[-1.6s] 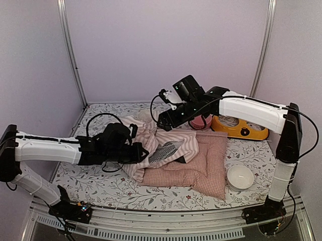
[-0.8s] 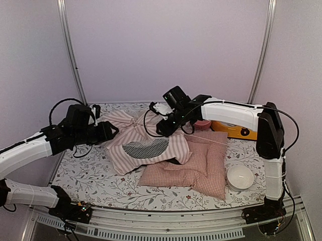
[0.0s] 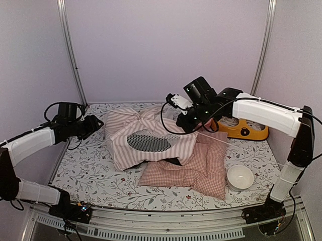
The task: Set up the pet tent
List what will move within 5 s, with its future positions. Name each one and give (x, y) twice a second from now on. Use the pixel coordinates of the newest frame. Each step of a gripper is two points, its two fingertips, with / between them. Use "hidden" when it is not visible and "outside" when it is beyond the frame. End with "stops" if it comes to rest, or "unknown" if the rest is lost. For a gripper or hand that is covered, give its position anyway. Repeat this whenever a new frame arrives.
pink striped tent fabric: (149, 139) (153, 141) (157, 143) (157, 144) (156, 148) (153, 149) (149, 148) (147, 147) (147, 144) (149, 145) (150, 149)
long white tent pole: (201, 134) (204, 138) (206, 140) (205, 137) (200, 137) (200, 138) (201, 140) (198, 145) (197, 144) (199, 143) (201, 147)
thin white tent pole: (139, 119) (145, 122) (150, 126) (148, 128) (144, 133) (141, 133) (139, 130) (138, 128) (137, 123) (139, 124) (142, 130)
robot's left gripper: (94, 130)/(103, 123) (112, 143)/(120, 137) (126, 152)/(132, 149) (137, 158)/(137, 158) (137, 164)/(137, 164) (117, 160)/(124, 157) (94, 149)/(101, 144) (94, 145)/(102, 138) (98, 148)/(106, 142) (101, 133)/(108, 126) (96, 137)/(103, 130)
robot's right gripper: (178, 124)/(178, 124) (190, 137)/(190, 137) (194, 136)/(194, 136) (194, 139)/(200, 135) (157, 130)/(167, 120) (129, 133)/(137, 123) (125, 137)/(131, 127) (137, 138)/(141, 131) (159, 132)/(160, 132) (161, 131)/(161, 130) (160, 135)/(160, 135)

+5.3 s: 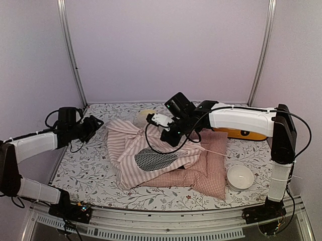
long white tent pole: (202, 149) (200, 157) (200, 156) (201, 158) (200, 159) (197, 158) (196, 158) (195, 158) (195, 154) stops
thin white tent pole: (142, 132) (143, 137) (143, 137) (143, 137) (143, 139) (142, 139) stops
robot's left gripper: (95, 131)/(103, 122) (98, 132)/(103, 124) (98, 123)/(98, 123) (102, 128)/(102, 127) (101, 125)/(101, 124) (98, 120)/(98, 120) (98, 120)/(98, 120) (96, 121)/(97, 120) (88, 129)/(90, 121) (93, 137)/(95, 129) (94, 128)/(95, 122)
robot's right gripper: (162, 139)/(162, 139) (166, 147)/(166, 147) (167, 146)/(167, 146) (155, 139)/(161, 130) (123, 138)/(127, 130) (119, 136)/(122, 130) (121, 132)/(123, 127) (122, 132)/(122, 132) (124, 126)/(124, 126) (125, 128)/(125, 128) (125, 129)/(125, 129)

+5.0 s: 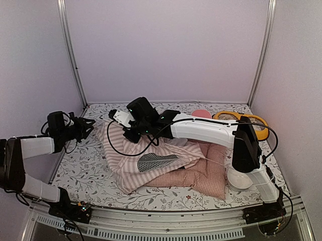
robot's left gripper: (93, 127)/(95, 121) (99, 120)/(100, 114) (103, 115)/(103, 115) (97, 113)/(97, 113) (93, 115)/(93, 115) (93, 115)/(94, 115) (93, 115)/(93, 115) (90, 120)/(92, 113) (91, 142)/(92, 134) (97, 142)/(98, 134) (95, 141)/(96, 133)

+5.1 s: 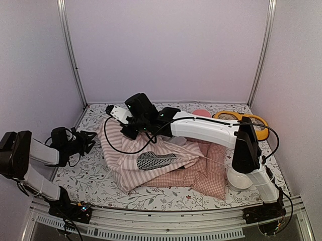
robot's left gripper: (95, 141)/(96, 133) (98, 137)/(98, 131) (100, 127)/(100, 127) (98, 125)/(98, 125) (97, 121)/(97, 121) (96, 121)/(96, 121) (96, 121)/(96, 121) (96, 120)/(96, 120) (95, 119)/(95, 118) (95, 122)/(95, 122) (95, 121)/(95, 121)
robot's right gripper: (122, 125)/(122, 124) (121, 125)/(121, 125) (122, 126)/(122, 126) (124, 127)/(124, 127) (125, 128)/(125, 128) (126, 128)/(126, 127) stops

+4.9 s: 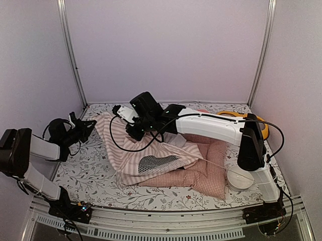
robot's left gripper: (95, 122)/(95, 122) (95, 121)/(95, 121) (94, 119)/(94, 119) (92, 113)/(93, 113) (92, 117)/(92, 117) (92, 116)/(92, 116) (92, 114)/(92, 114) (93, 114)/(93, 114) (93, 114)/(93, 114) (93, 112)/(93, 112) (97, 111)/(97, 111)

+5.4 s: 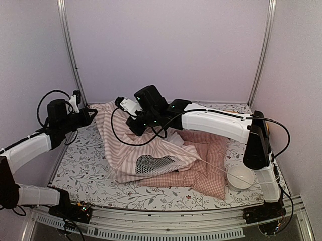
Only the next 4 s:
robot's left gripper: (96, 112)/(96, 112) (99, 111)/(99, 111) (94, 112)/(99, 111) (92, 109)/(97, 103) (99, 110)/(101, 102) (99, 109)/(100, 103) (99, 108)/(100, 103) (100, 106)/(101, 103) (102, 106)/(102, 104)

